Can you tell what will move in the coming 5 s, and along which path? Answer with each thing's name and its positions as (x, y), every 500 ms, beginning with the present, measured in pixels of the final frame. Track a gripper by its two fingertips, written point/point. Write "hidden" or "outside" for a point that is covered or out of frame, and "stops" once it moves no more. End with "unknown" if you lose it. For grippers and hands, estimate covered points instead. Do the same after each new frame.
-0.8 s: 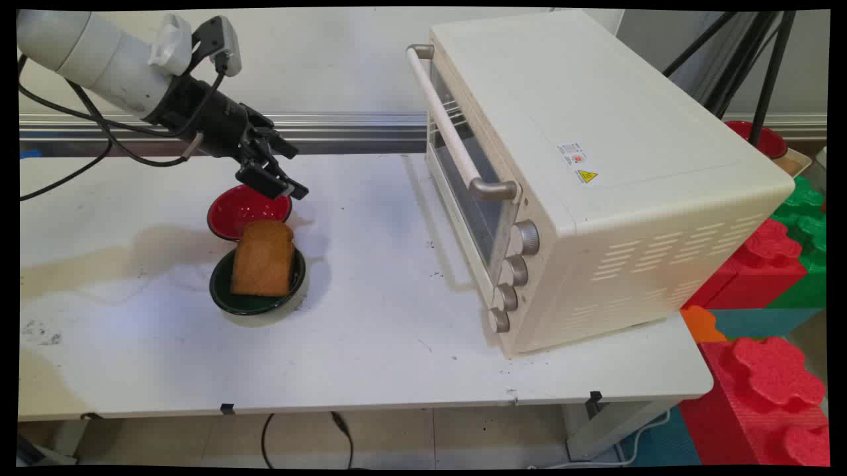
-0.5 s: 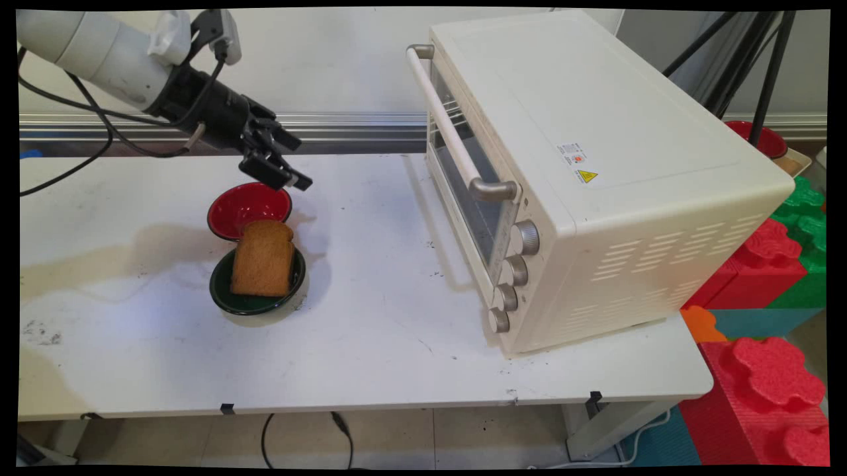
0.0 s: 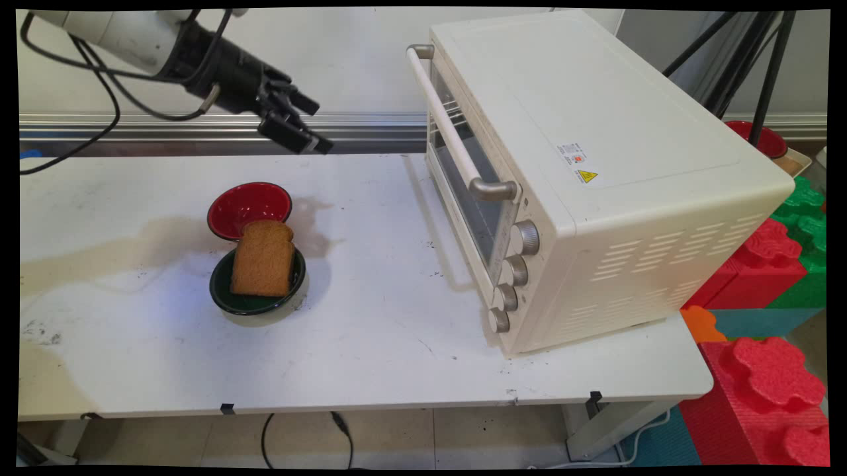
glass oven door with handle: (464, 169) (464, 169) (464, 169) (464, 169) (464, 169) (464, 169) (461, 169) (449, 171) (431, 177) (412, 188) (397, 202)
black robot gripper: (330, 147)/(316, 108) (370, 118)/(354, 79) (420, 93)/(401, 57) (442, 88)/(429, 64) (460, 88)/(452, 75) (464, 104)/(458, 95) (459, 119)/(454, 111) (436, 131)/(432, 123) (405, 150)/(402, 142) (372, 180)/(369, 172) (349, 211)/(346, 203)

